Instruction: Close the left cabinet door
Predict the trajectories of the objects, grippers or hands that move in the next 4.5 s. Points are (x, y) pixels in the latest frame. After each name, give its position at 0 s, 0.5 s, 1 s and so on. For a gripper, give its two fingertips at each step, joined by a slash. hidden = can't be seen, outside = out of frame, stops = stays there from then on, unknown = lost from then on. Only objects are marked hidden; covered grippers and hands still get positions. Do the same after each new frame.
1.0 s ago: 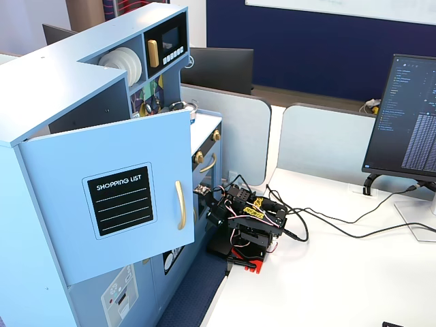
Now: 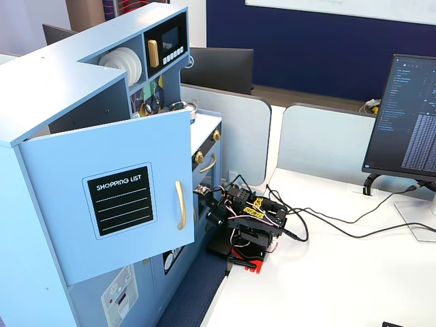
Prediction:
blue cabinet door with shopping list: (116, 193) (116, 193) (116, 193) (106, 188) (96, 183) (86, 177) stops
black robot gripper: (207, 230)/(206, 233) (203, 245)/(204, 251) (210, 266)/(220, 268) (182, 245)/(189, 249) (154, 223)/(158, 230) (125, 202)/(127, 211) (160, 213)/(162, 218) (191, 221)/(192, 225) (207, 230)/(206, 233) (207, 230)/(206, 233)

